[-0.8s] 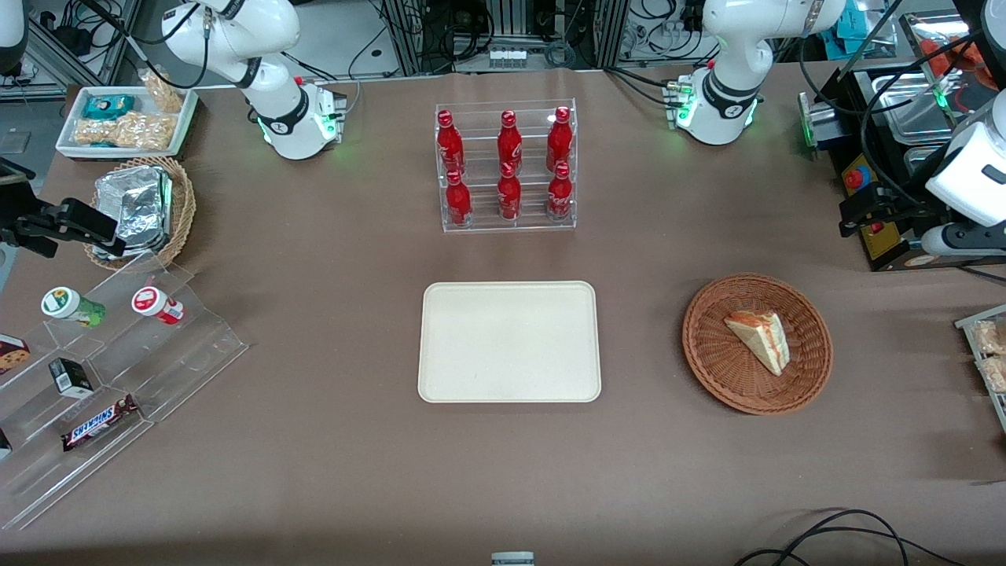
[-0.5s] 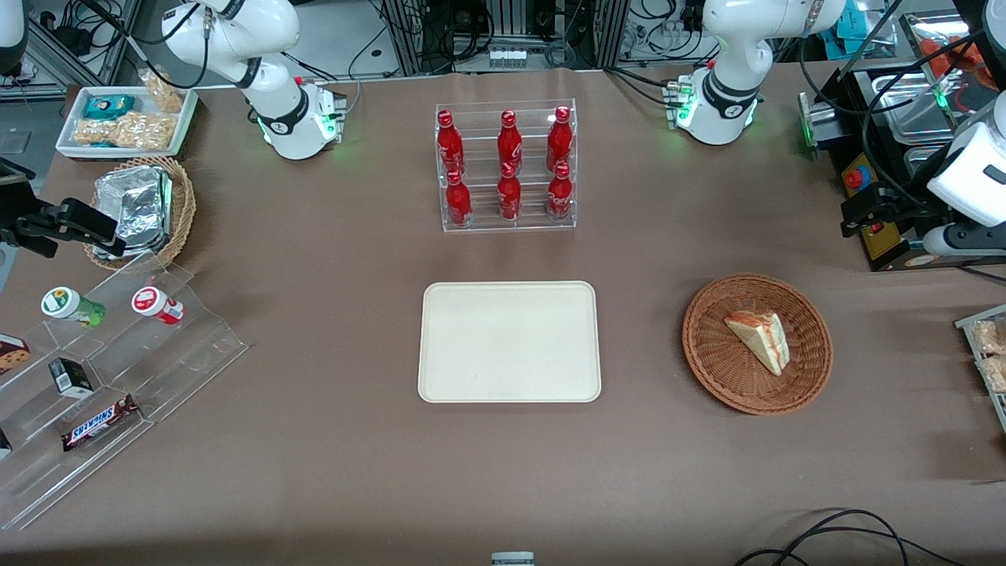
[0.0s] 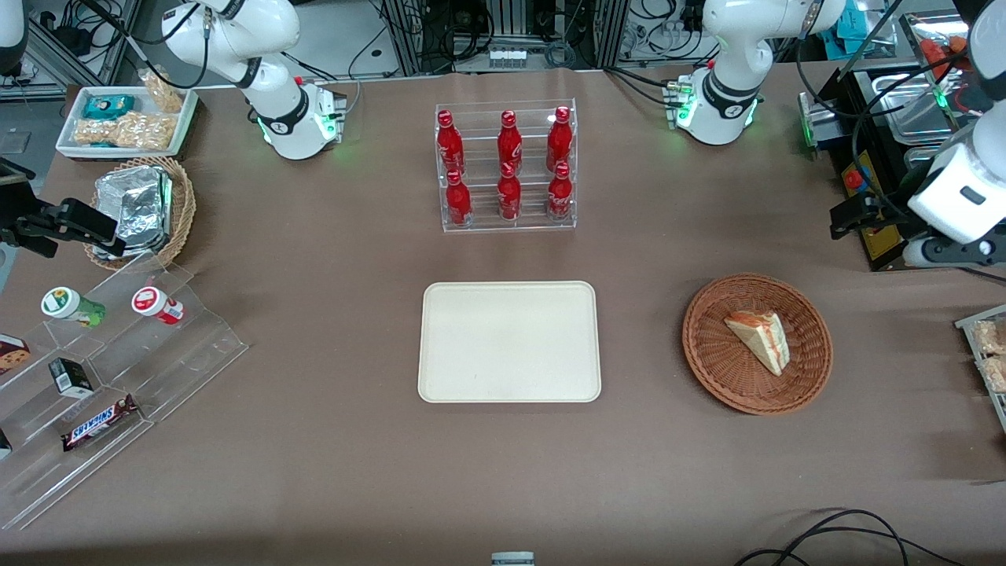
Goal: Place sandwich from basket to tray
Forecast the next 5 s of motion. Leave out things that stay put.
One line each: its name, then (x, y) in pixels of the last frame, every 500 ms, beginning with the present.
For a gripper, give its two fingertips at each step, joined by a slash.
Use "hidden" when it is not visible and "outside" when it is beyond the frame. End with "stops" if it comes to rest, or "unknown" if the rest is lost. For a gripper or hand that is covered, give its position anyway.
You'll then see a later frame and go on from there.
triangular sandwich: (759, 340) (759, 340) (759, 340) (759, 340) (759, 340) (764, 329) (655, 338) (549, 344) (522, 351) stops
gripper: (835, 234)/(900, 232) (797, 271)/(851, 270) (772, 298)/(820, 292) (766, 339)/(798, 310) (754, 342)/(772, 314) (767, 328)/(776, 316) (659, 327)/(665, 324) (548, 324)/(555, 323) (521, 335)/(527, 334) (510, 337)/(545, 334) (576, 318)/(627, 309)

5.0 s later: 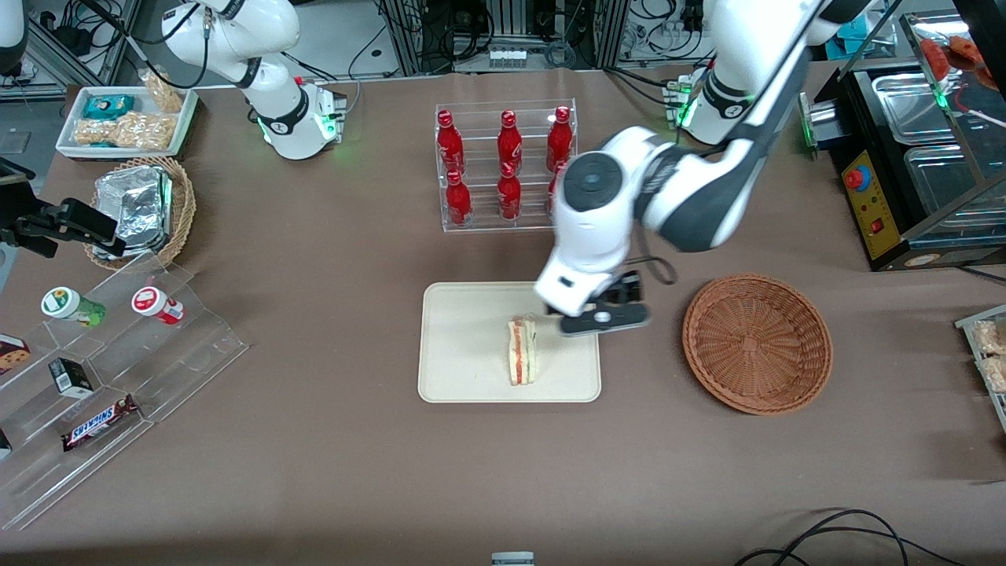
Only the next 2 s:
gripper: (569, 318)/(620, 310) (652, 324)/(702, 307) (717, 296)/(769, 281) (771, 249)/(829, 247) (862, 228)/(929, 230)

